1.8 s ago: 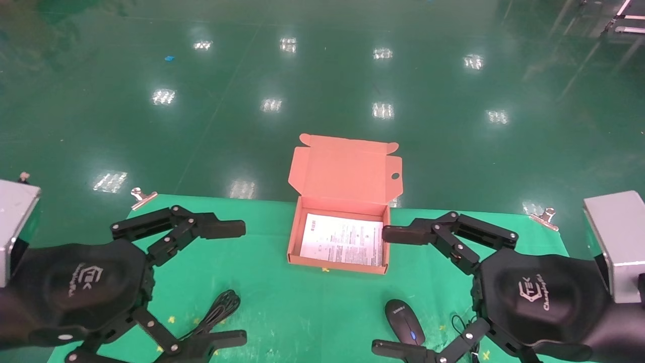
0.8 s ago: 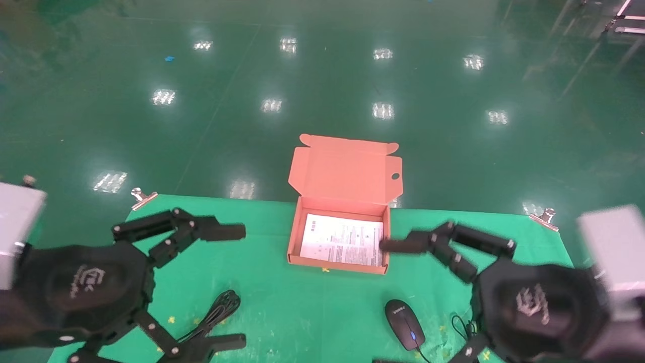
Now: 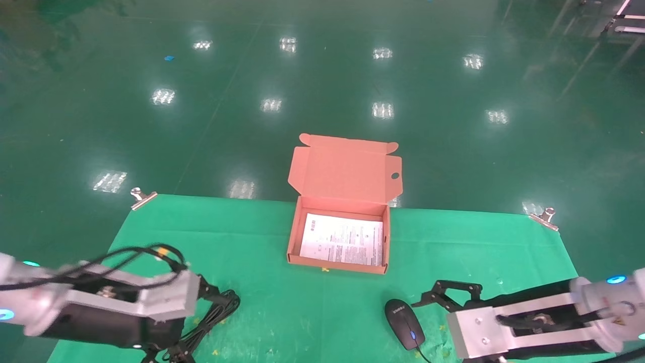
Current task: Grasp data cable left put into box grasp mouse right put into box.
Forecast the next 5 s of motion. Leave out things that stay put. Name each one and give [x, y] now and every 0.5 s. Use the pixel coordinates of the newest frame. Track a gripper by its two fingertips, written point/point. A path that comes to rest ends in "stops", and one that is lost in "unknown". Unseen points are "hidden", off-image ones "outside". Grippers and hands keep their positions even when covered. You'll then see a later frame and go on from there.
black coiled data cable: [205, 324] [205, 324] [205, 324] [205, 324] [205, 324] [205, 324] [203, 320] [174, 315] [166, 263] [182, 179] [198, 95]
black wired mouse: [404, 324] [404, 324] [404, 324] [404, 324] [404, 324] [404, 323] [400, 320] [419, 308] [408, 250] [367, 166] [327, 82]
robot's left gripper: outside/[227, 310] [206, 362]/[209, 315] [205, 349]/[197, 311] [202, 345]/[191, 310] [200, 344]/[189, 310] [200, 342]/[191, 311] [201, 337]/[194, 317] [182, 332]/[181, 324] [144, 244]/[144, 239] [175, 125]/[174, 120] [192, 96]/[191, 90]
robot's right gripper: outside/[413, 314] [449, 352]/[434, 304] [426, 338]/[426, 297] [399, 336]/[410, 302] [398, 342]/[409, 308] [398, 341]/[408, 310] [397, 336]/[405, 314] [409, 329]/[415, 311] [441, 232]/[452, 216] [375, 92]/[390, 73] [317, 87]/[331, 68]

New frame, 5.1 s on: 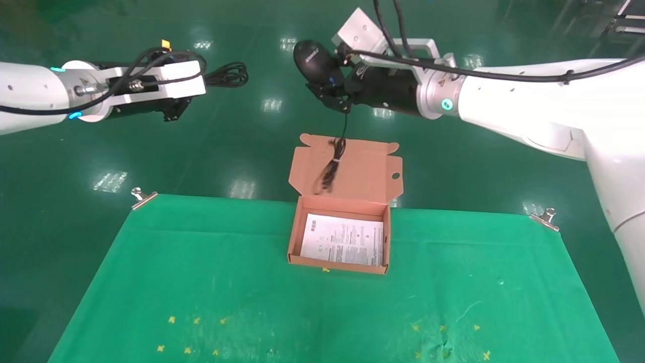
black coiled data cable: [202, 79] [193, 108] [187, 125] [187, 125] [187, 125] [281, 159] [339, 204] [346, 214] [343, 223] [339, 234] [339, 234]
black wired mouse: [319, 66] [329, 118] [334, 167] [337, 184] [339, 222] [341, 218] stops
robot's left gripper: [192, 99]/[191, 93] [181, 130]/[180, 125] [177, 136]/[176, 131] [176, 136]/[176, 131] [186, 140]/[186, 134] [271, 168]/[272, 163] [326, 208]/[327, 204] [330, 216]/[331, 211] [323, 198]/[324, 185] [310, 183]/[309, 154] [303, 222]/[293, 187]
robot's right gripper: [315, 95]/[328, 76] [324, 143]/[336, 128] [326, 179]/[339, 166] [328, 196]/[341, 185] [331, 193]/[347, 180] [389, 153]/[415, 135] [442, 144]/[477, 122] [446, 150]/[482, 128] [446, 137]/[483, 115] [441, 131]/[477, 108] [418, 168]/[449, 144]

